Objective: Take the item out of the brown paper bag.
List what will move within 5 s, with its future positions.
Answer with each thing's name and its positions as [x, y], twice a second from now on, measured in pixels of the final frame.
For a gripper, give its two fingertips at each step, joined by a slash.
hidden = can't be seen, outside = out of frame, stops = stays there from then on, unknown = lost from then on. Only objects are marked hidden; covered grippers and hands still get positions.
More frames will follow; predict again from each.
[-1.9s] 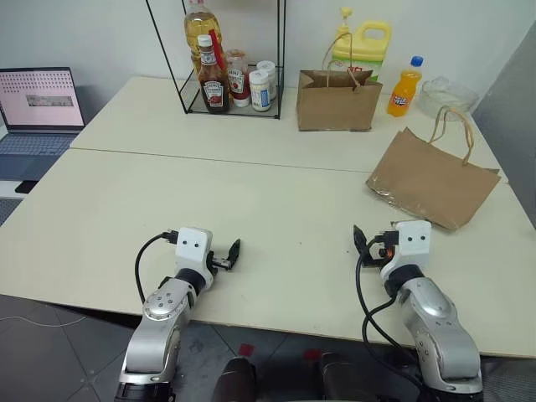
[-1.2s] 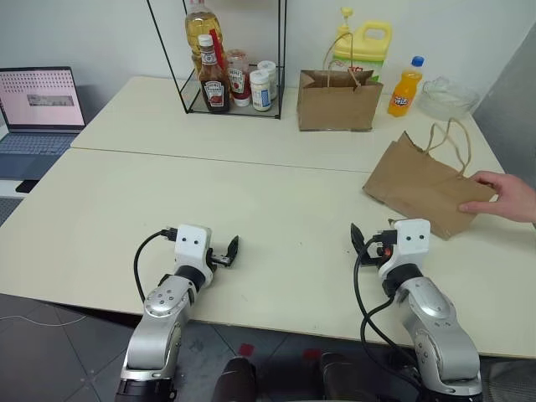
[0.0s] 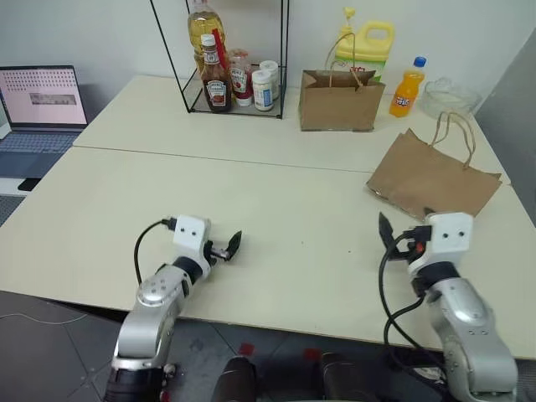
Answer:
brown paper bag: [433, 178] [432, 178] [432, 177] [434, 177] [433, 176] [387, 169] [340, 163] [299, 157] [283, 169] [294, 172] [306, 173]
left gripper: [241, 230]/[202, 224] [308, 206]/[293, 171] [307, 205]/[296, 167] [306, 203]/[295, 164] [303, 201]/[291, 161] [280, 199]/[263, 164] [258, 197]/[235, 167] [234, 193]/[205, 167] [215, 196]/[182, 172] [220, 196]/[187, 173] [228, 195]/[197, 171]
right gripper: [380, 211]/[424, 208] [433, 145]/[477, 137] [435, 139]/[469, 140] [409, 134]/[415, 131] [422, 131]/[426, 128] [374, 110]/[378, 107] [325, 89]/[329, 86] [273, 74]/[277, 71] [255, 96]/[260, 93] [271, 115]/[275, 112] [280, 126]/[284, 124]

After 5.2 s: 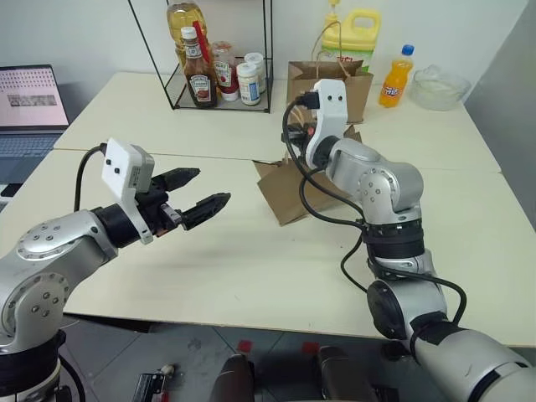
brown paper bag: [310, 174] [265, 168] [274, 163] [254, 151] [254, 166] [252, 171] [257, 177] [270, 181] [278, 184] [283, 186] [289, 183]
left gripper: [231, 194]/[200, 170] [219, 193]/[186, 169] [209, 194]/[175, 170] [204, 194]/[168, 170] [201, 196]/[164, 173] [204, 194]/[168, 171] [208, 192]/[173, 168] [212, 192]/[178, 168] [212, 191]/[179, 167] [212, 191]/[180, 166] [223, 185]/[193, 158]
right gripper: [282, 131]/[286, 128] [247, 100]/[251, 97] [237, 106]/[241, 103] [224, 77]/[229, 75] [220, 98]/[224, 95] [217, 118]/[221, 115] [225, 135]/[229, 132] [245, 144]/[249, 141] [257, 150]/[262, 147] [259, 153]/[271, 148] [260, 155]/[288, 139]

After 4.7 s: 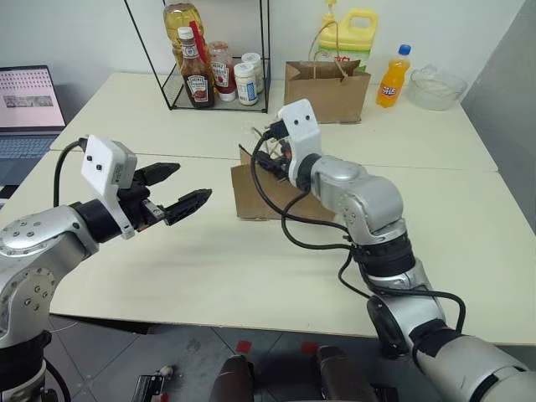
brown paper bag: [285, 185] [291, 182] [295, 181] [296, 188] [295, 213] [295, 239] [294, 249] [294, 249] [294, 249] [293, 245] [292, 241]
left gripper: [212, 190]/[181, 165] [230, 181]/[201, 154] [247, 145]/[219, 124] [263, 143]/[245, 119] [266, 200]/[266, 166] [254, 243]/[269, 205] [257, 258]/[284, 219] [265, 288]/[294, 252] [276, 300]/[302, 267] [289, 278]/[302, 260] [299, 255]/[301, 250]
right gripper: [254, 153]/[279, 143] [265, 157]/[294, 136] [299, 195]/[331, 173] [329, 216]/[363, 196] [349, 221]/[383, 205] [360, 231]/[391, 214] [361, 241]/[389, 220] [355, 269]/[377, 241] [351, 301]/[364, 263] [335, 303]/[344, 304] [316, 301]/[322, 340]

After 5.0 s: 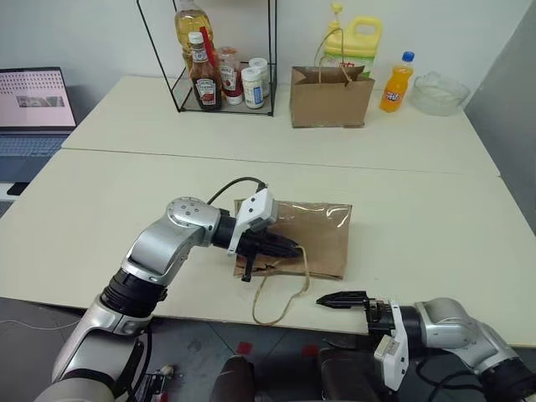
brown paper bag: [292, 241] [294, 243] [295, 245] [294, 244] [294, 244] [293, 243] [292, 241] [292, 238] [298, 225] [300, 217] [301, 218]
left gripper: [299, 255]/[301, 250] [298, 258]/[300, 253] [296, 257]/[297, 252] [296, 256]/[297, 251] [296, 255]/[297, 250] [296, 254]/[297, 249] [295, 252]/[297, 247] [297, 250]/[298, 245] [300, 210]/[301, 206] [302, 162]/[302, 158] [303, 142]/[303, 139]
right gripper: [316, 301]/[322, 340] [314, 291]/[316, 314] [315, 291]/[317, 306] [312, 285]/[314, 308] [311, 281]/[313, 310] [301, 290]/[304, 314] [288, 286]/[293, 307] [284, 279]/[287, 289] [290, 276]/[291, 279] [293, 274]/[295, 278] [304, 272]/[305, 287]

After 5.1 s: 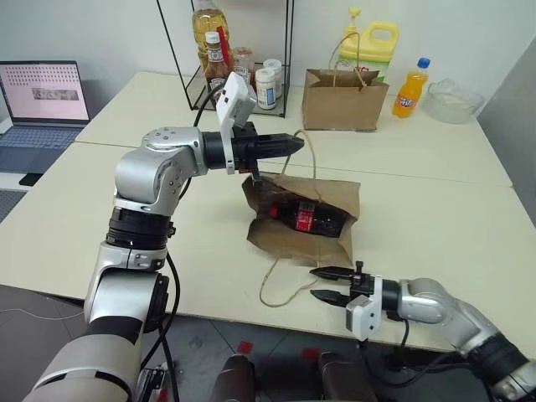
brown paper bag: [302, 219] [301, 219] [303, 219] [306, 218] [309, 220] [314, 219] [313, 213] [310, 205] stops
cola bottle with red label: [311, 218] [308, 218] [310, 217] [309, 216] [309, 219] [312, 217] [313, 211] [354, 187] [402, 161] [409, 200] [413, 231]
right gripper: [309, 271]/[310, 291] [331, 263]/[346, 229] [277, 227]/[298, 208] [281, 225]/[300, 201] [295, 231]/[305, 204] [302, 230]/[310, 203] [307, 225]/[321, 197] [340, 210]/[366, 170] [387, 184]/[421, 143] [394, 216]/[421, 183] [391, 232]/[413, 195]

